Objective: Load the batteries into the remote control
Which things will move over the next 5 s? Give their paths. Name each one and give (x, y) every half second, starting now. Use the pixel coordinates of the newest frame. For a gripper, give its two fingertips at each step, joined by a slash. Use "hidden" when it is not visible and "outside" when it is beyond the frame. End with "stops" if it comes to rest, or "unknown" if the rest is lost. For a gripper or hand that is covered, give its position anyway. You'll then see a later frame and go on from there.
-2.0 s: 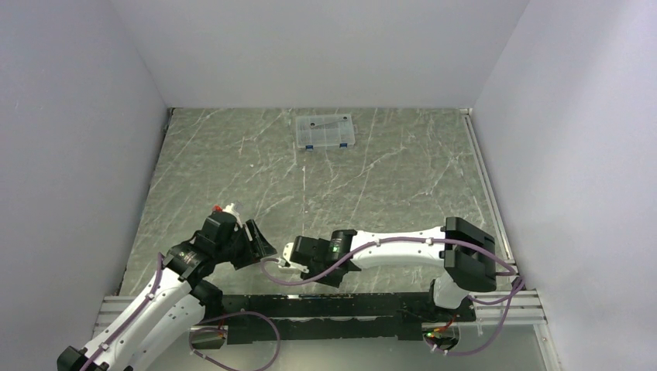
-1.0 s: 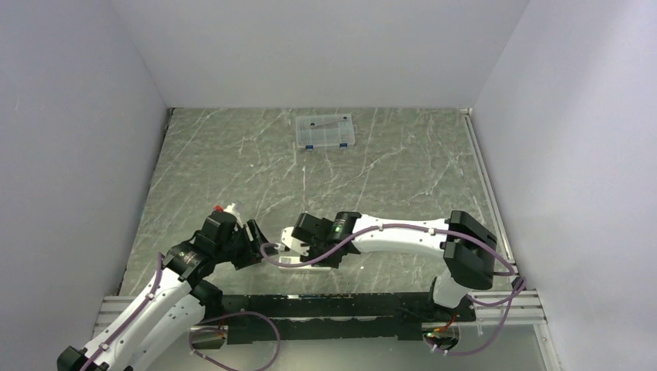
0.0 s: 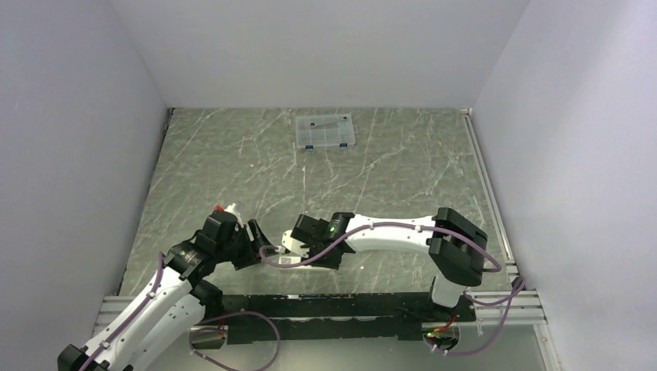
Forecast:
robot's left gripper: (261, 259)/(277, 251) (260, 259)/(277, 251) (260, 259)/(277, 251) (260, 259)/(277, 251) (260, 259)/(277, 251) (260, 259)/(277, 251) (262, 258)/(279, 250) (268, 257)/(283, 250) (271, 259)/(285, 254) (273, 262)/(286, 258) (275, 264)/(286, 260)
robot's right gripper: (330, 265)/(331, 258) (330, 267)/(331, 260) (330, 267)/(331, 260) (331, 268)/(332, 260) (330, 267)/(332, 258) (330, 268)/(332, 256) (328, 259)/(333, 243) (324, 258)/(338, 246) (327, 258)/(343, 253) (325, 261)/(340, 258) (323, 263)/(338, 261)

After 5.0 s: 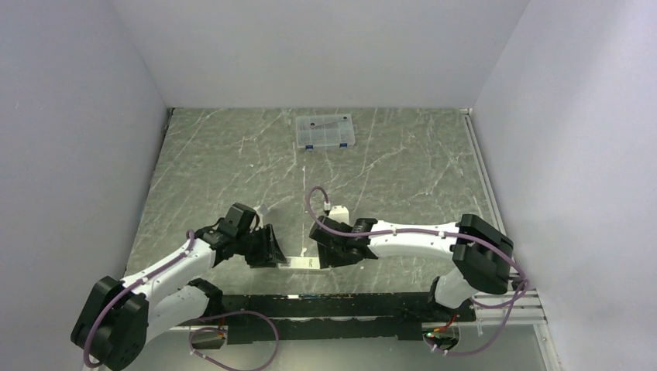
robot's left gripper: (275, 264)/(286, 260) (277, 264)/(286, 260) (278, 263)/(287, 260) (279, 263)/(287, 261) (279, 264)/(287, 261) (279, 264)/(287, 261) (279, 264)/(287, 261) (275, 264)/(288, 260) (266, 259)/(286, 251) (255, 256)/(279, 244) (250, 260)/(274, 246)
robot's right gripper: (323, 263)/(338, 261) (323, 263)/(338, 261) (322, 262)/(335, 261) (322, 262)/(332, 262) (322, 263)/(331, 262) (322, 263)/(331, 262) (320, 263)/(332, 261) (320, 256)/(338, 252) (310, 265)/(328, 248) (309, 272)/(321, 250) (314, 277)/(323, 257)

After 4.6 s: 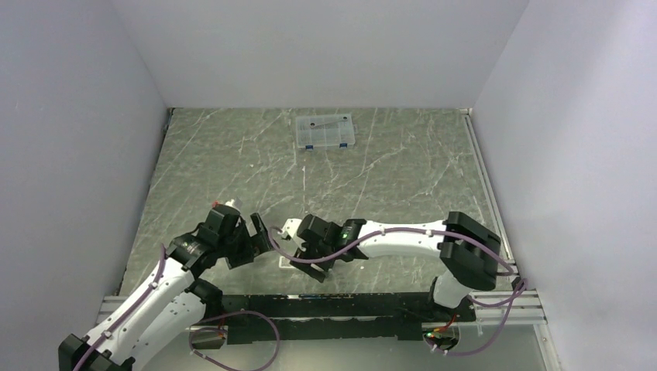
white remote control: (306, 263) (306, 263) (307, 261) (307, 260) (309, 261) (310, 258) (311, 255) (310, 251) (310, 248) stops
robot's left gripper: (253, 258)/(277, 246) (250, 260)/(274, 246) (251, 260)/(275, 246) (258, 258)/(282, 246) (281, 254)/(299, 244) (296, 252)/(305, 245) (301, 250)/(304, 247) (301, 249)/(303, 247) (297, 245)/(299, 241) (296, 243)/(296, 239) (296, 241)/(296, 236)
robot's right gripper: (311, 275)/(322, 253) (315, 276)/(322, 258) (317, 271)/(321, 261) (319, 273)/(324, 262) (321, 276)/(325, 266) (324, 272)/(328, 262) (324, 271)/(329, 260) (325, 270)/(330, 258) (317, 265)/(326, 239) (318, 258)/(324, 230) (319, 258)/(323, 231)

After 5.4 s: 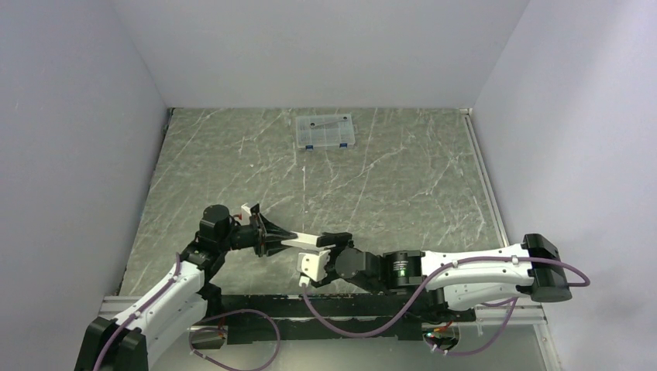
white remote control: (308, 242) (309, 241) (312, 241) (320, 237) (321, 237) (319, 242) (317, 242) (316, 243) (316, 243) (311, 251) (306, 254)
robot's left gripper: (296, 240)/(296, 236) (296, 240)/(296, 235) (296, 248)/(297, 226) (291, 238)/(297, 222) (288, 237)/(298, 226) (288, 238)/(298, 228) (287, 243)/(299, 231) stops
robot's right gripper: (319, 256)/(322, 234) (322, 244)/(322, 241) (323, 244)/(324, 240) (332, 245)/(334, 240) (330, 245)/(333, 241) (326, 249)/(328, 248) (323, 249)/(325, 250) (319, 248)/(321, 249) (319, 248)/(321, 250) (319, 247)/(325, 250) (321, 242)/(328, 244)

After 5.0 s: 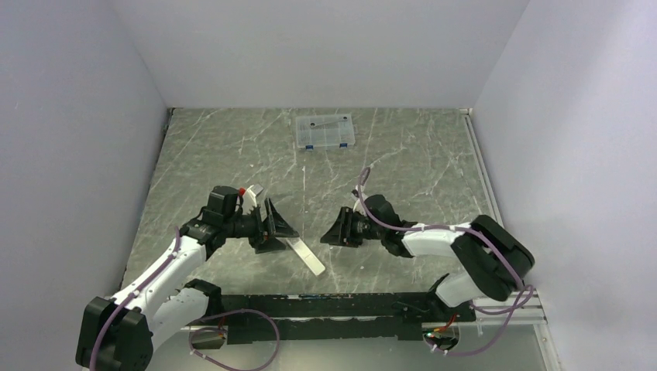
robot's left gripper: (285, 246)/(298, 234) (276, 248)/(292, 237) (264, 252)/(283, 238) (257, 255)/(277, 241) (257, 255)/(276, 241) (259, 254)/(278, 240) (264, 252)/(283, 239) (282, 247)/(296, 237) (293, 245)/(298, 238) stops
robot's right gripper: (321, 240)/(328, 242) (312, 244)/(323, 241) (304, 261)/(317, 252) (306, 261)/(318, 252) (307, 262)/(316, 255) (307, 263)/(317, 256) (316, 259)/(323, 254) (316, 262)/(321, 256) (318, 264)/(322, 258) (322, 263)/(326, 256) (321, 266)/(329, 245)

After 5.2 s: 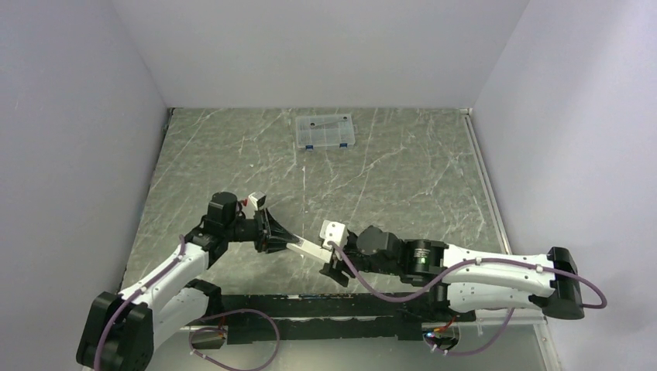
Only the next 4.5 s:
robot's left gripper: (296, 243)/(298, 240) (296, 245)/(297, 240) (296, 244)/(297, 239) (295, 249)/(298, 236) (287, 243)/(297, 227) (281, 237)/(296, 228) (283, 237)/(296, 228) (291, 236)/(298, 229) (294, 235)/(299, 229) (296, 237)/(300, 231)
robot's right gripper: (321, 270)/(328, 246) (323, 270)/(329, 245) (325, 264)/(329, 245) (328, 253)/(329, 248) (333, 250)/(335, 245) (333, 250)/(335, 245) (322, 257)/(325, 254) stops

